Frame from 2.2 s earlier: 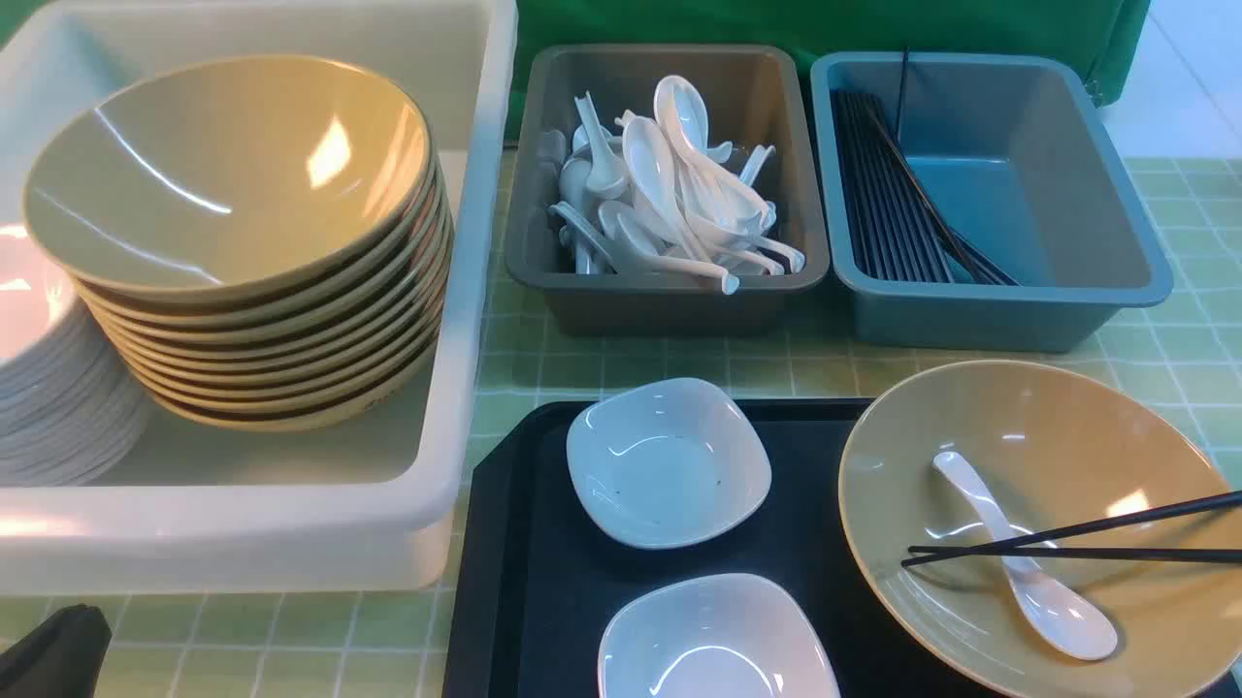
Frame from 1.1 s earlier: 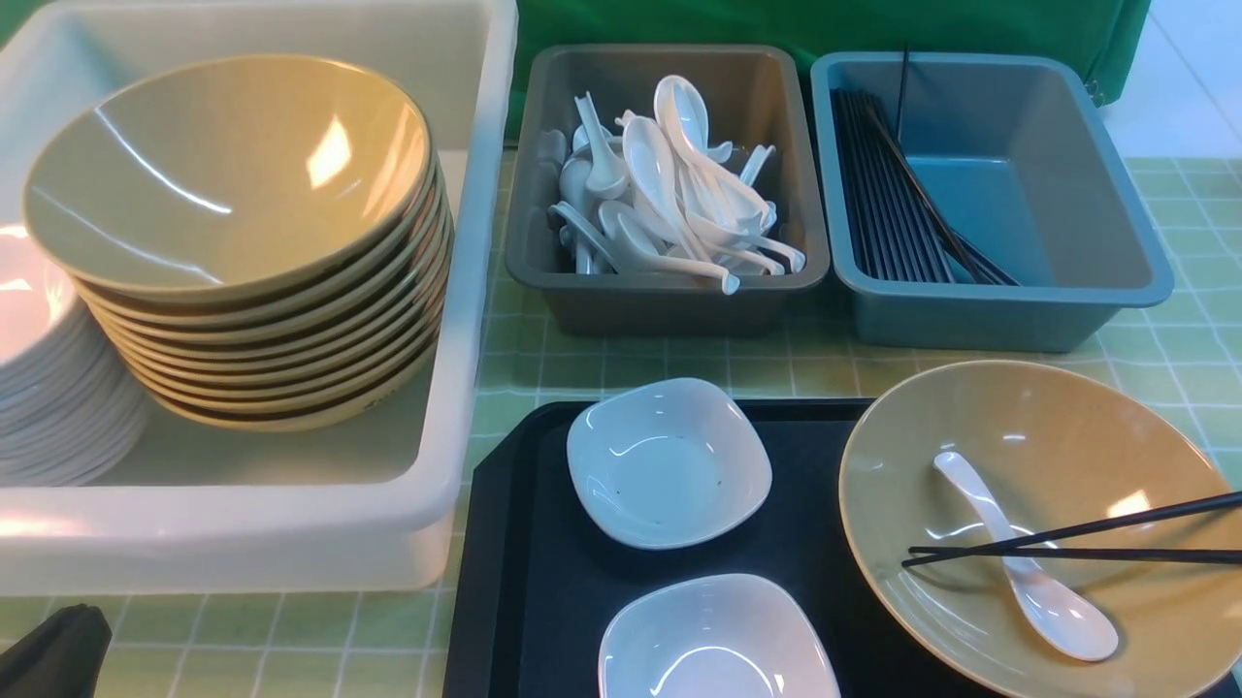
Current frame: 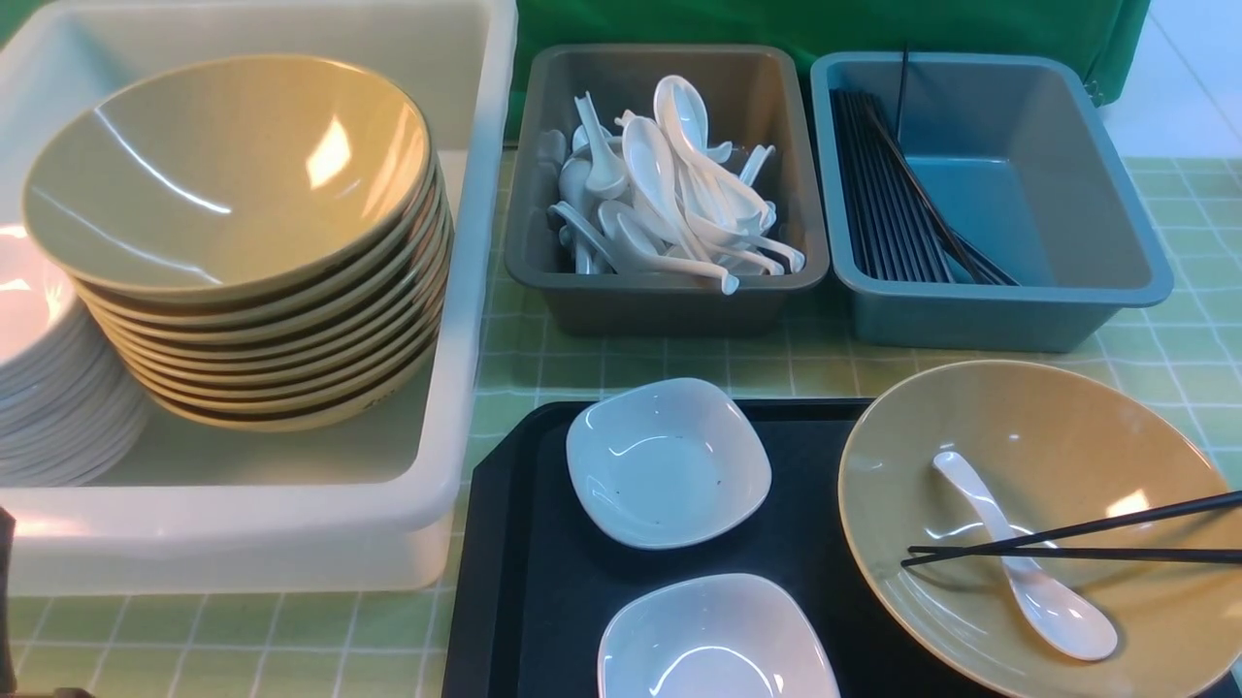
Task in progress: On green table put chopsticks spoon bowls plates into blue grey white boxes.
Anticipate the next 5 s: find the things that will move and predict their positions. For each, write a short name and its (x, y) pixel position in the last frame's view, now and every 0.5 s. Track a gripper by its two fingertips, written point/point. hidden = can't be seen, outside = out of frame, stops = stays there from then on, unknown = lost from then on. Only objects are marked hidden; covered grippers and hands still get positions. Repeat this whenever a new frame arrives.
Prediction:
pair of black chopsticks: (1091, 539) (1091, 539) (1091, 539) (1091, 539) (1091, 539) (1091, 537) (1078, 496) (1012, 331) (947, 165) (912, 178) (900, 196)
robot's left gripper: outside outside outside (301, 381)/(301, 381) (396, 449)/(396, 449) (402, 483)/(402, 483) (403, 490)/(403, 490) (401, 467)/(401, 467) (403, 387)/(403, 387) (402, 384)/(402, 384) (386, 338)/(386, 338)
robot's right gripper: outside outside outside (1171, 351)/(1213, 325) (1086, 524)/(1087, 429) (1107, 556)/(1106, 476) (1109, 514)/(1109, 508) (963, 290)/(966, 287) (913, 112)/(916, 115) (914, 130)/(928, 141) (1047, 13)/(1101, 24)

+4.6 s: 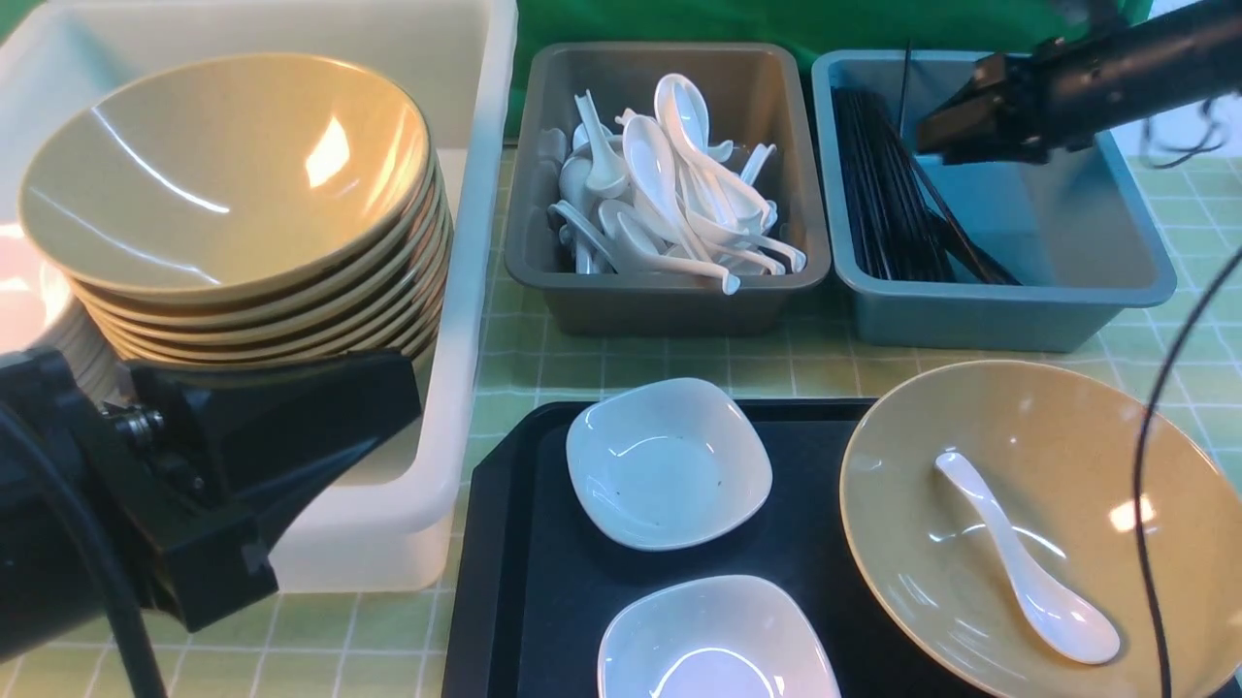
white soup spoon: (1029, 562) (1029, 562) (1029, 562) (1020, 502) (926, 374) (723, 281) (602, 220) (603, 213) hidden hidden (603, 213)
large tan bowl: (1048, 531) (1048, 531) (1048, 531) (1048, 531) (1048, 531) (1048, 531) (1048, 531) (1048, 531) (1048, 531) (1028, 487) (881, 278)
robot's left gripper: (402, 384)/(402, 384) (372, 332)/(372, 332) (321, 355)/(321, 355) (339, 405)/(339, 405) (334, 409)/(334, 409) (333, 397)/(334, 397) (346, 366)/(378, 390) (613, 357)/(710, 407) (796, 408)/(880, 439) (882, 472)/(900, 477) (736, 117)/(738, 117)
robot's right gripper: (927, 127)/(949, 141) (1047, 37)/(1109, 32) (980, 455)/(1042, 421) (960, 512)/(987, 494) (893, 123)/(899, 121) (729, 38)/(746, 42) outside (1159, 18)/outside outside outside outside

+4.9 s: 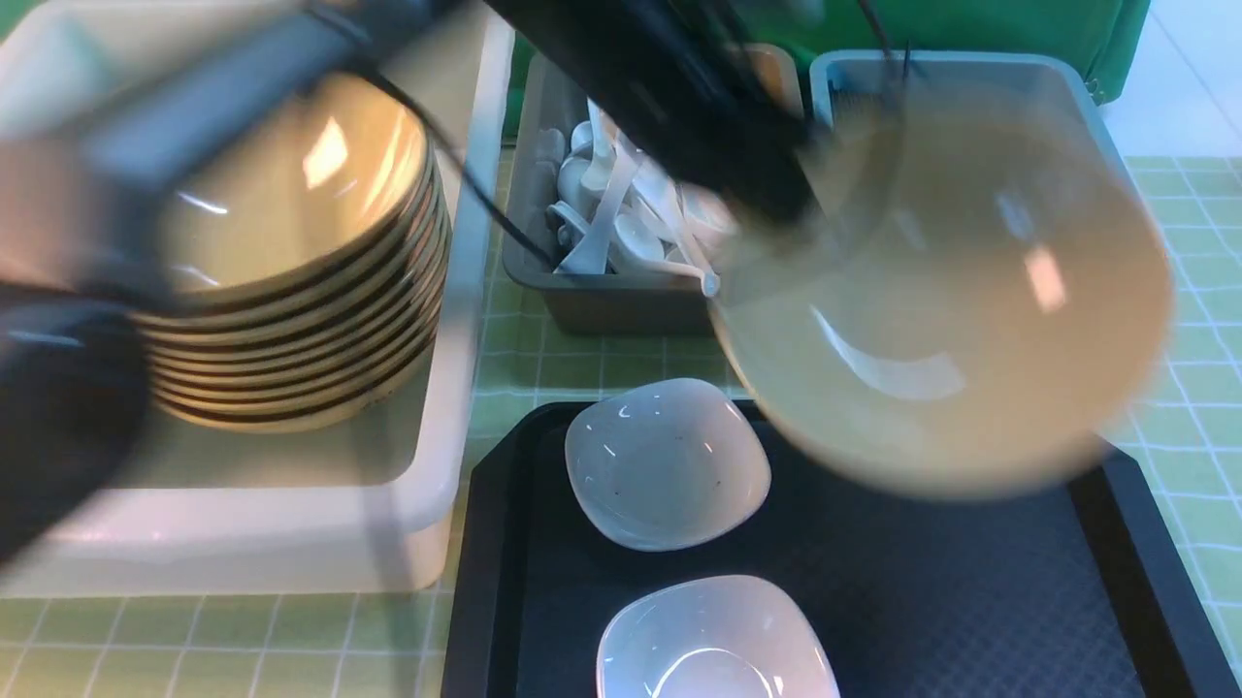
large tan bowl: (941, 295) (494, 172) (176, 97) (213, 154) stops
small white dish: (718, 667) (718, 667) (718, 667) (718, 667) (718, 667) (718, 667) (718, 668) (719, 670) (764, 651) (857, 608) (817, 402)
robot's left gripper: (820, 253)/(822, 253) (130, 48)/(133, 47) (58, 137)/(61, 135) (74, 196)/(142, 163) outside (526, 232)/(626, 281) (798, 523)/(800, 596) (782, 567)/(755, 624) (773, 636)/(770, 652) (827, 593)/(828, 595) (836, 418)/(838, 419)
robot's right gripper: outside (1100, 266)/(1105, 257) (1050, 212)/(1055, 202) (1046, 228)/(1053, 217) (1040, 279)/(1045, 266) (1048, 320)/(1053, 304) outside outside outside outside outside

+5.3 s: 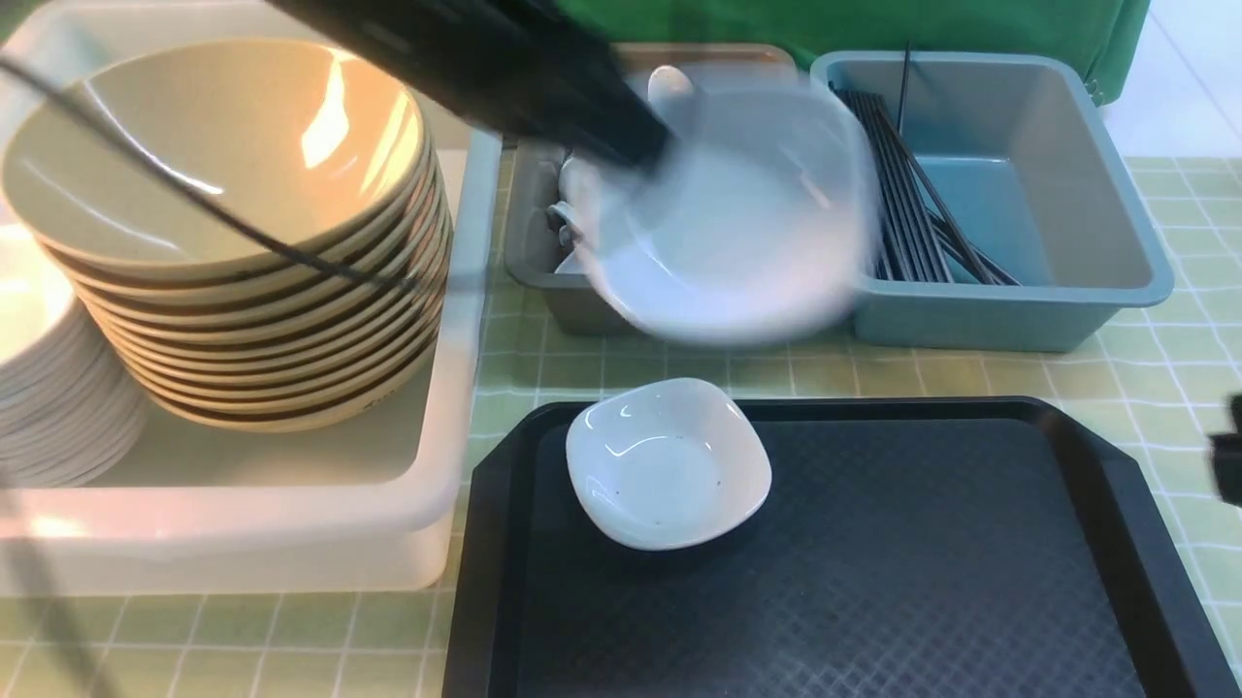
small white dish: (722, 207) (16, 48) hidden (0, 287) stops
small white dish: (670, 463) (670, 463) (670, 463) (670, 463) (670, 463) (670, 463) (670, 463) (670, 463) (686, 475) (767, 531) (847, 588)
robot's left gripper: (646, 161)/(648, 161) outside outside outside outside outside (412, 331)/(502, 370) (643, 512)/(696, 588) (655, 517)/(677, 565) (778, 608)/(783, 623) (896, 677)/(905, 694)
robot's right gripper: outside (980, 264)/(981, 258) (830, 175)/(832, 171) (803, 182)/(805, 178) (803, 216)/(805, 210) (838, 249)/(840, 240) (1047, 310)/(1050, 294) (1093, 312)/(1096, 291) (1095, 320)/(1099, 298) (1099, 320)/(1104, 295) (1103, 328)/(1108, 299)

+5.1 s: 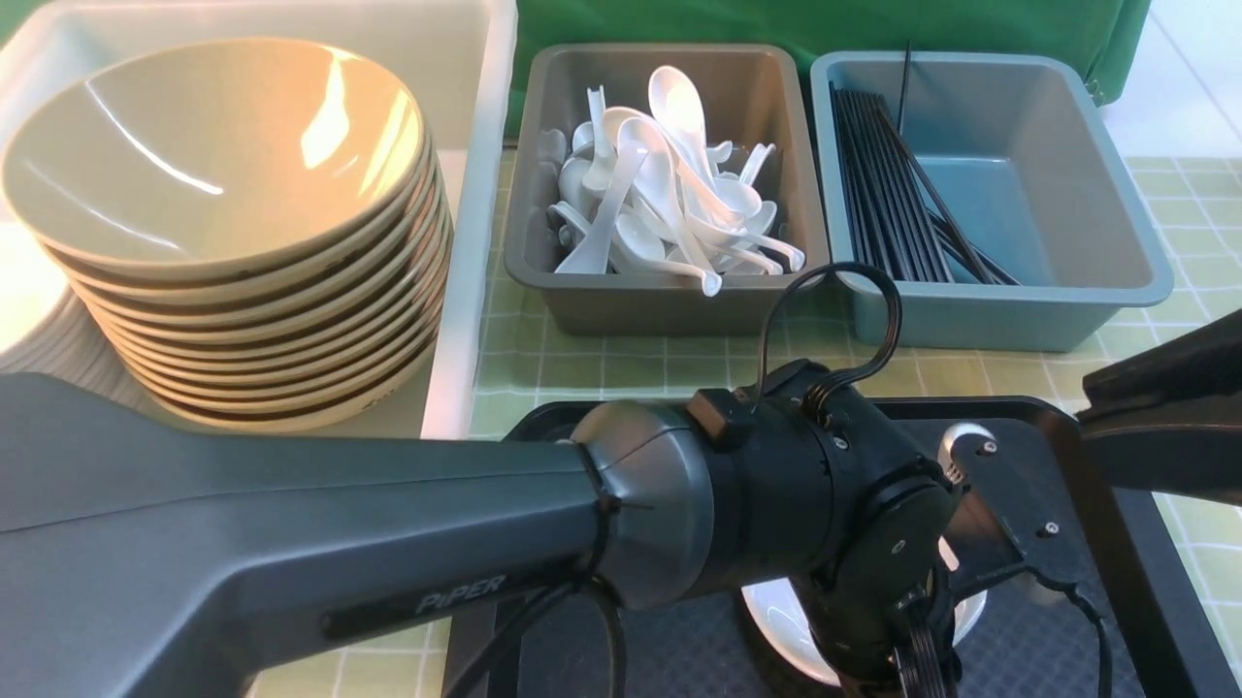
small white dish: (864, 599) (860, 620) (862, 618) (862, 618) (659, 424) (456, 229) (286, 134) (167, 187) (48, 240) (0, 265) (0, 269)
robot's left gripper: (896, 678)/(906, 696) (857, 689)/outside (734, 505)/(812, 582) (753, 522)/(811, 562) (813, 608)/(833, 625) (758, 316)/(759, 317) outside outside outside outside (283, 273)/(376, 288)
robot's right gripper: (1104, 331)/(1109, 301) (1106, 353)/(1112, 318) (1108, 363)/(1114, 324) (1124, 435)/(1127, 391) (1130, 458)/(1132, 410) (1120, 424)/(1125, 374) (1083, 225)/(1098, 177) (1083, 252)/(1096, 200) (1083, 242)/(1097, 187) (1052, 251)/(1068, 194) (1122, 165)/(1160, 134)

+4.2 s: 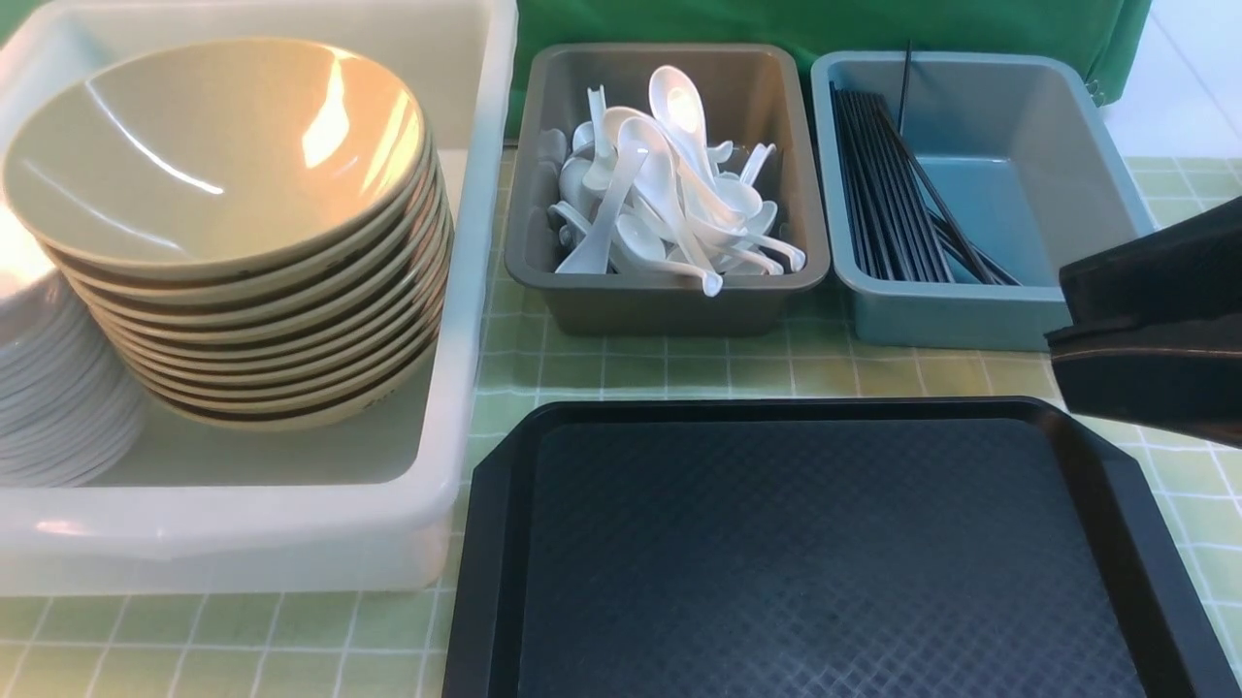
robot's left gripper: outside outside/(53, 237) (312, 333)/(353, 345) outside outside (161, 643)/(161, 643) (89, 619)/(89, 619) stops
robot's right gripper: (1082, 242)/(1097, 186) (989, 259)/(1007, 207) outside outside outside outside outside outside outside outside outside

